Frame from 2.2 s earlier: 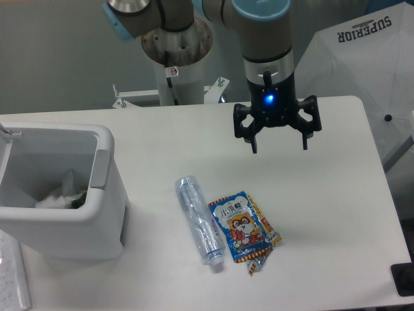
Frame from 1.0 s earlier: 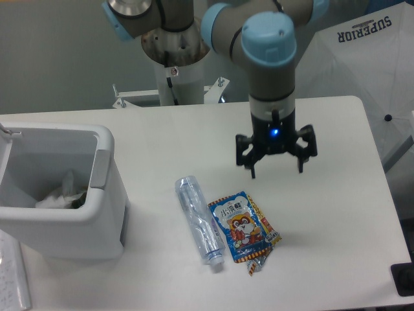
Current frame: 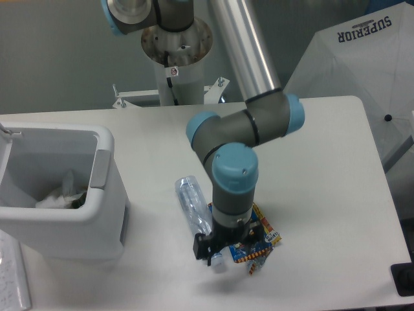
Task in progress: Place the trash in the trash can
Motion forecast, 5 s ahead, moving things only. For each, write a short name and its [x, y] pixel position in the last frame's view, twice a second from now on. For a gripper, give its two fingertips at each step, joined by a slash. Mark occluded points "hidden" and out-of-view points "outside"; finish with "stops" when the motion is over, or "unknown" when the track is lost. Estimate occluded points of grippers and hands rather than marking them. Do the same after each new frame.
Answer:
clear plastic bottle: [200, 221] [200, 221] [200, 221] [201, 222] [201, 223] [206, 223] [214, 220] [214, 209] [171, 194] [98, 178] [32, 164]
gripper: [246, 253]/[210, 263] [234, 263]/[199, 274] [230, 265]/[202, 274] [224, 267]/[207, 272] [221, 270]/[211, 273] [231, 273]/[220, 277] [232, 272]/[224, 274] [236, 260]/[225, 260] [165, 218]/[152, 217] [39, 198]/[23, 195] outside

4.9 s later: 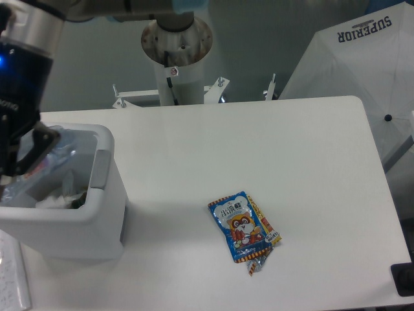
gripper: outside outside outside [159, 217]/[94, 211] [288, 197]/[240, 202] [307, 170]/[262, 168] [320, 160]/[275, 159] [325, 158]/[280, 158] [324, 159]/[279, 159] [296, 166]/[257, 166] [304, 207]/[266, 208]

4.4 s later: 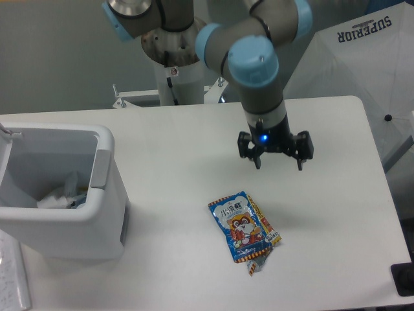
blue cartoon snack wrapper: [244, 229] [244, 229] [244, 229] [244, 229] [244, 229] [244, 229] [249, 232] [262, 239] [276, 246] [273, 251] [213, 231]
gripper: [299, 165]/[260, 164] [303, 201]/[266, 202] [304, 231]/[267, 231] [297, 240]/[261, 239] [290, 242]/[255, 241] [287, 242]/[255, 241] [275, 241]/[263, 241] [270, 235]/[269, 235] [285, 232]/[285, 232] [296, 233]/[296, 233] [237, 204]/[237, 204]

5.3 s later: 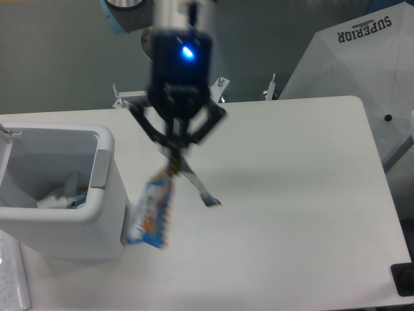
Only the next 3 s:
blue cartoon snack wrapper: [157, 206] [72, 138] [31, 139] [52, 168] [69, 192] [71, 201] [72, 206]
gripper: [169, 178]/[169, 178] [82, 108]/[82, 108] [29, 116]/[29, 116] [37, 142]/[7, 126] [87, 142]/[36, 121] [268, 168]/[222, 170] [312, 161]/[265, 167]

